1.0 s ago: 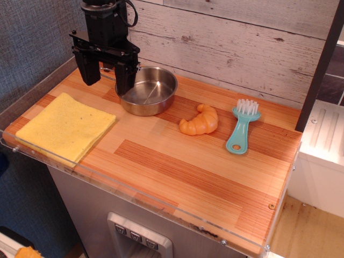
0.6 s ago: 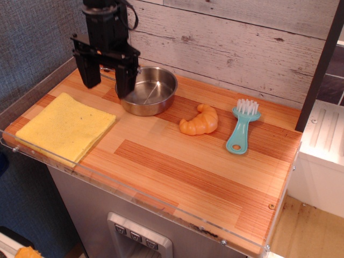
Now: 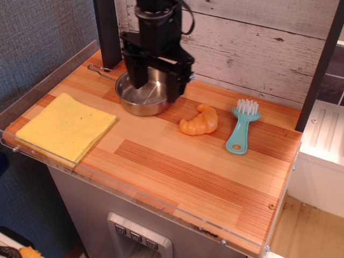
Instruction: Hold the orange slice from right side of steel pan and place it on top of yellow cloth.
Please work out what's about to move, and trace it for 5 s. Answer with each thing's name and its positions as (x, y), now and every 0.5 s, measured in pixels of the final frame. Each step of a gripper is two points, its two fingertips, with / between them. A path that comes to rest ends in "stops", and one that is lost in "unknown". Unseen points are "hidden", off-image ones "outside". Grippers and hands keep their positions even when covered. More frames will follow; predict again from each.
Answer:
orange toy croissant: (201, 121) (201, 121) (201, 121) (198, 119) (193, 114) (126, 81) (62, 108) (56, 115) (51, 121) (53, 124) (56, 128)
black robot gripper: (140, 87)/(171, 101) (166, 95)/(197, 108) (188, 111)/(218, 126) (188, 116)/(215, 130) (187, 113)/(209, 125) (122, 81)/(143, 90) (60, 109)/(80, 119) (54, 116)/(74, 125) (48, 122)/(68, 132) (48, 118)/(71, 129) (47, 111)/(75, 124)

